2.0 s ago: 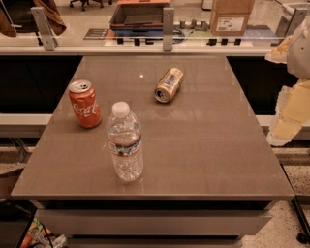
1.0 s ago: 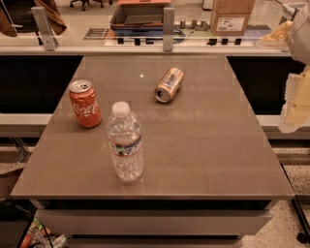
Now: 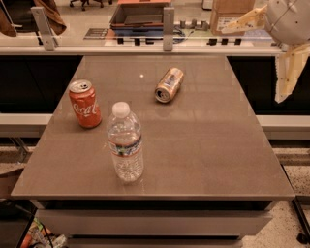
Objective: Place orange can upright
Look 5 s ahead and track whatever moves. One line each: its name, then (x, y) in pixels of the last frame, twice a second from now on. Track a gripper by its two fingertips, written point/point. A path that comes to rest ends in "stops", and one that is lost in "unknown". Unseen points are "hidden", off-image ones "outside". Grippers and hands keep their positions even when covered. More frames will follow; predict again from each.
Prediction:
robot gripper: (222, 31)/(278, 101) (208, 35)/(263, 102) (203, 36)/(257, 101) (200, 33)/(251, 96) (190, 31)/(238, 88) (179, 31)/(228, 83) (168, 32)/(217, 79) (158, 36)/(209, 78) (150, 42)/(201, 80) (146, 49)/(196, 84) (143, 57)/(194, 87)

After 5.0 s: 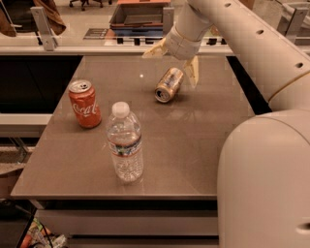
orange can: (169, 85) (169, 85) (169, 85) (166, 84) (164, 84) (162, 83) (162, 83) (164, 85) (168, 85) (174, 86) (181, 85)
robot gripper: (143, 57)/(194, 87) (144, 62)/(192, 91) (148, 68)/(189, 93) (153, 74)/(180, 91) (153, 76)/(174, 90) (151, 76)/(172, 89) (151, 76)/(171, 90) (154, 76)/(173, 92) (160, 76)/(176, 94) (167, 74)/(181, 96) (177, 73)/(186, 96)

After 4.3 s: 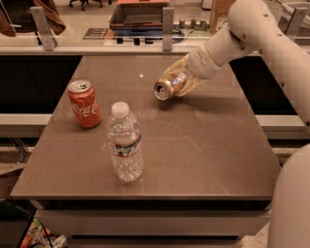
orange can: (171, 86) (179, 85) (187, 85) (193, 84) (196, 83) (200, 81) (207, 76) (212, 71) (216, 66) stops
robot gripper: (164, 75)/(179, 95) (173, 73)/(185, 96) (183, 72)/(190, 96) (191, 71)/(195, 96) (194, 69)/(197, 96) (199, 67)/(201, 94) (207, 63)/(207, 91) (212, 58)/(210, 87) (216, 53)/(212, 81) (215, 54)/(211, 82) (214, 56)/(210, 83)

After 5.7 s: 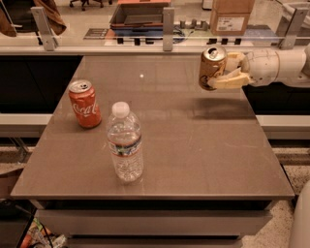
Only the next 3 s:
orange can: (213, 68) (208, 75) (204, 79) (200, 83) (198, 84) (197, 84) (195, 84)
robot gripper: (213, 59)/(209, 84) (209, 68)/(205, 89) (204, 74)/(200, 93) (200, 78)/(196, 95) (198, 80)/(193, 96) (196, 80)/(192, 97) (195, 80)/(190, 98)

